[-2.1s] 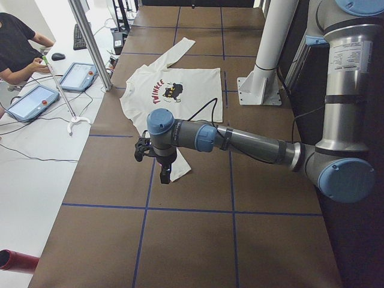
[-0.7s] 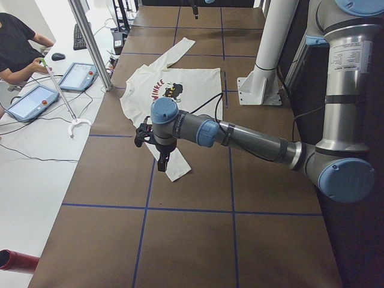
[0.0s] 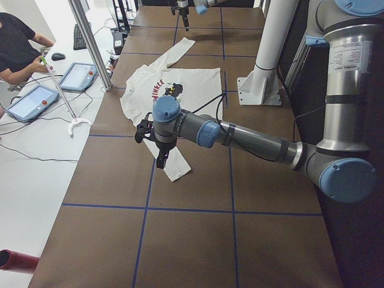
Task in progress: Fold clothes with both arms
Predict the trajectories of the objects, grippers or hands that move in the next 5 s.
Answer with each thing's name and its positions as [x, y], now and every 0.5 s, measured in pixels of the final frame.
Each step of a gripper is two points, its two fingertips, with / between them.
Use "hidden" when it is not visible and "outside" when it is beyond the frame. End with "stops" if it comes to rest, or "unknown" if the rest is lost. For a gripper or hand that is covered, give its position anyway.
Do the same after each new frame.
robot's right gripper: [186, 33]/[185, 29] [187, 37]/[186, 33] [186, 39]/[185, 36] [185, 38]/[185, 38] [181, 36]/[181, 35] [178, 46]/[178, 46] [171, 82]/[171, 82] [173, 104]/[173, 104] [166, 105]/[166, 105] [161, 104]/[161, 104] [159, 106]/[161, 102]

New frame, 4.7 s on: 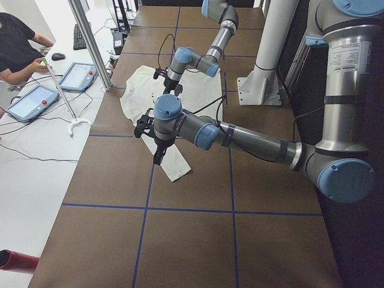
robot's left gripper: [159, 162]/[167, 144] [162, 160]/[168, 143] [161, 169]/[165, 154] [165, 181]/[168, 167] [167, 186]/[169, 176] [169, 184]/[171, 175] [170, 181]/[172, 175] [173, 167]/[173, 167] [171, 136]/[171, 136] [163, 82]/[163, 82] [167, 58]/[167, 58]
robot's right gripper: [161, 105]/[161, 104] [158, 104]/[161, 99] [159, 82]/[163, 78] [163, 56]/[167, 54] [167, 50]/[170, 48] [167, 49]/[170, 48] [167, 49]/[170, 48] [167, 49]/[171, 48] [170, 46]/[173, 44] [176, 36]/[179, 35] [179, 32]/[181, 30]

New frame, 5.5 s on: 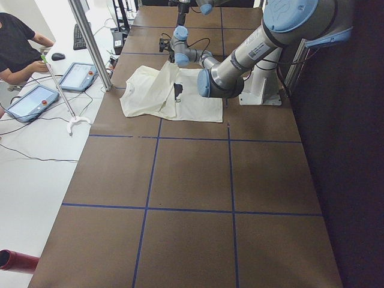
robot's left gripper: [170, 60]/[170, 59] [173, 62]/[173, 55] [180, 71]/[181, 63] [180, 85]/[181, 77] [178, 88]/[179, 81] [179, 89]/[179, 81] [179, 89]/[179, 81] [179, 89]/[179, 80] [191, 98]/[190, 90] [211, 113]/[209, 107] [219, 120]/[217, 114]
robot's right gripper: [179, 32]/[181, 30] [178, 32]/[180, 30] [185, 41]/[189, 40] [205, 63]/[209, 60] [215, 70]/[218, 66] [215, 71]/[218, 67] [217, 71]/[219, 68] [220, 70]/[220, 70] stops

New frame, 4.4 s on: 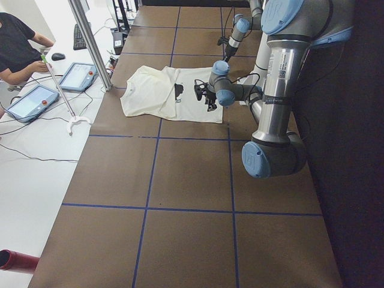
robot's left gripper: [207, 110]/[205, 103] [218, 119]/[216, 113] [220, 124]/[217, 117] [220, 124]/[217, 118] [221, 125]/[218, 119] [221, 124]/[219, 121] [221, 122]/[221, 121] [227, 110]/[227, 110] [230, 100]/[230, 100] [201, 101]/[201, 101] [171, 105]/[171, 104]
robot's right gripper: [221, 69]/[221, 68] [222, 69]/[222, 69] [222, 69]/[222, 69] [222, 69]/[222, 69] [222, 69]/[222, 69] [221, 69]/[222, 69] [221, 68]/[221, 68] [222, 63]/[222, 63] [221, 60]/[221, 60] [201, 60]/[201, 60] [175, 55]/[176, 55]

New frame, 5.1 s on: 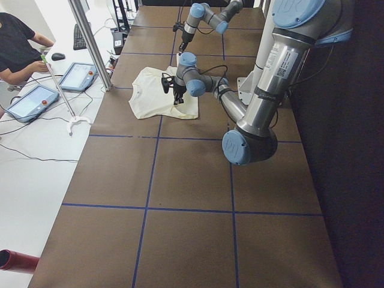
cream long-sleeved shirt: [164, 92] [162, 93] [160, 93] [158, 94] [158, 94] [158, 94] [158, 94] [158, 94] [158, 94] [163, 91] [174, 86]
robot's left gripper: [168, 105]/[168, 105] [154, 109]/[154, 108] [147, 112]/[147, 112] [146, 111]/[146, 111] [146, 112]/[146, 112] [147, 115]/[146, 113] [147, 114]/[147, 109] stops
robot's right gripper: [172, 55]/[172, 55] [157, 58]/[157, 58] [153, 62]/[153, 62] [154, 65]/[154, 65] [153, 66]/[154, 65] [152, 67]/[154, 65] [158, 67]/[161, 63] [176, 66]/[179, 62] [181, 68]/[185, 65] [181, 67]/[183, 66] [179, 66]/[179, 66]

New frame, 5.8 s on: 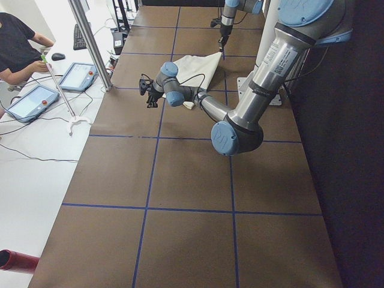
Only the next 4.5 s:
cream long-sleeved shirt: [189, 77] [196, 77] [202, 76] [203, 76] [203, 76] [203, 76] [201, 78] [197, 80] [193, 84] [190, 86]
robot's left gripper: [149, 107]/[148, 103] [168, 91]/[167, 86] [193, 89]/[192, 85] [200, 98]/[198, 93] [200, 102]/[198, 97] [198, 103]/[196, 99] [196, 102]/[196, 102] [190, 102]/[190, 102] [162, 103]/[162, 103] [138, 96]/[138, 96]
robot's right gripper: [223, 51]/[223, 51] [235, 53]/[237, 50] [211, 52]/[217, 47] [194, 53]/[200, 48] [192, 54]/[199, 48] [192, 55]/[198, 49] [192, 56]/[198, 50] [191, 58]/[198, 52] [192, 61]/[197, 57] [192, 61]/[198, 58]

